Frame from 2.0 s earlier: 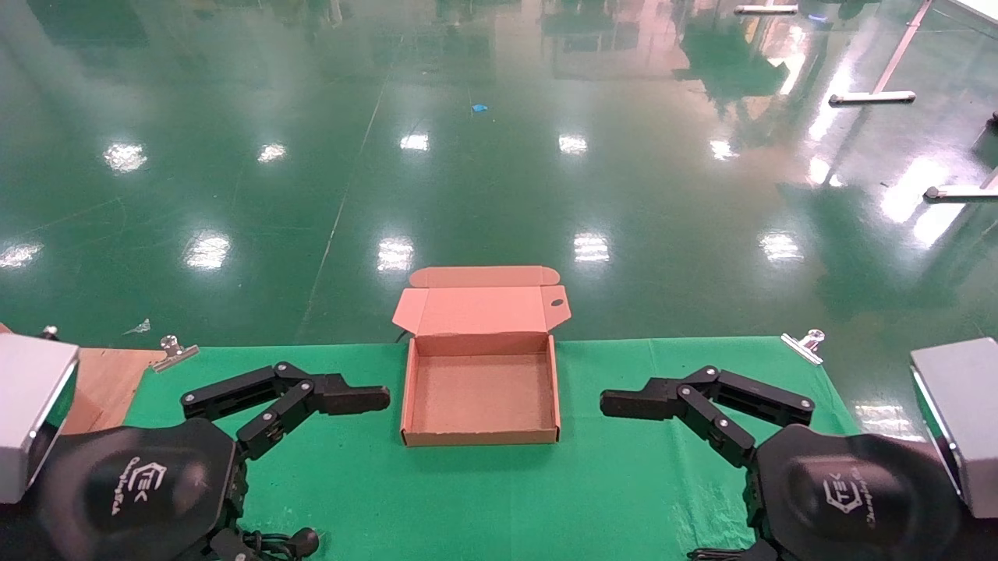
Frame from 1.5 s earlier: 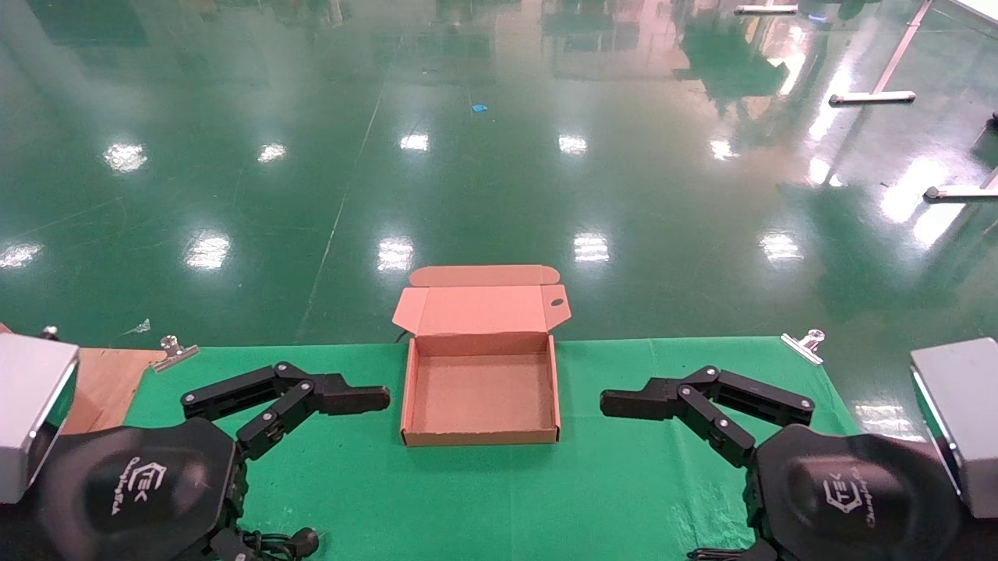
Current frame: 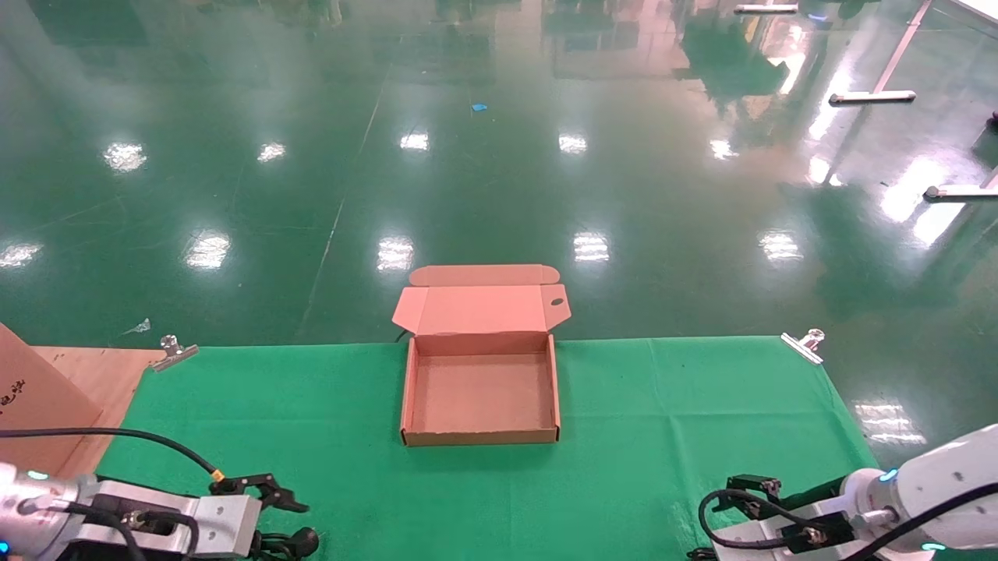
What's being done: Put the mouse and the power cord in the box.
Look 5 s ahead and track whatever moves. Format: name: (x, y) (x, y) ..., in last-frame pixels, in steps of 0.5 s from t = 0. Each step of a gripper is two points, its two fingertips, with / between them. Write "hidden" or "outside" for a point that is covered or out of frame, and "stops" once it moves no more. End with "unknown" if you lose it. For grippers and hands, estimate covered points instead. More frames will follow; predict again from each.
black bundled power cord: (271, 545) (271, 545) (271, 545) (271, 545) (271, 545) (278, 541) (293, 478) (320, 376) (396, 307) (427, 304) (476, 320)
black wired mouse: (830, 558) (830, 558) (830, 558) (830, 558) (830, 558) (826, 556) (791, 531) (674, 436) (574, 344) (520, 325) (550, 342)
robot's left gripper: outside/(303, 512) outside/(264, 512) outside/(254, 503) outside/(255, 507) outside/(254, 520) (253, 543)/(258, 525) (272, 476)/(276, 463) (306, 377)/(310, 364) (365, 313)/(369, 300) (402, 305)/(405, 293) (456, 310)/(459, 299)
robot's right gripper: outside/(732, 532) outside/(736, 527) outside/(723, 527) outside/(724, 526) outside/(729, 540) outside/(734, 555) (710, 511)/(707, 505) (666, 406)/(663, 400) (577, 315)/(575, 309) (538, 304)/(536, 298) (549, 297)/(546, 292)

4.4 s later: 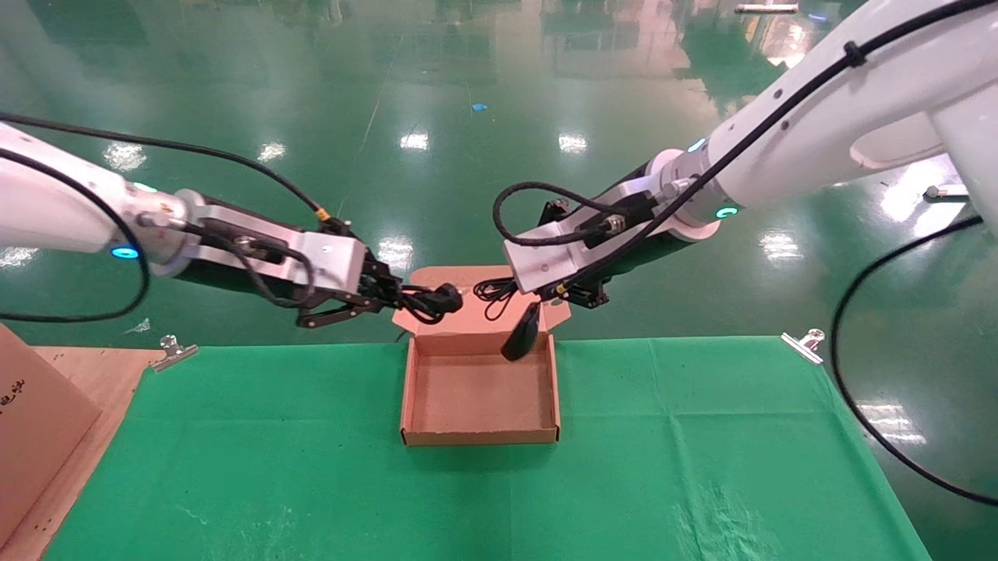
black bundled power cord: (416, 301) (469, 318) (502, 329) (488, 376) (495, 377) (488, 370) stops
black wired mouse: (513, 319) (549, 346) (557, 327) (558, 346) (558, 358) (536, 351) (477, 367) (487, 376) (496, 386) (500, 395) (501, 397)
robot's left gripper: (393, 305)/(396, 292) (447, 311)/(450, 300) (475, 329)/(477, 319) (470, 370)/(472, 360) (473, 376)/(476, 361) (447, 370)/(449, 336) (363, 355)/(358, 305) (333, 344)/(322, 288) (331, 355)/(320, 300) (344, 353)/(331, 297) (383, 346)/(359, 287)
robot's right gripper: (540, 304)/(538, 298) (545, 298)/(543, 292) (563, 307)/(561, 301) (569, 327)/(566, 321) (565, 333)/(562, 327) (534, 322)/(532, 316) (478, 333)/(475, 327) (466, 347)/(465, 342) (472, 357)/(469, 348) (474, 379)/(467, 352) (465, 440)/(467, 384)

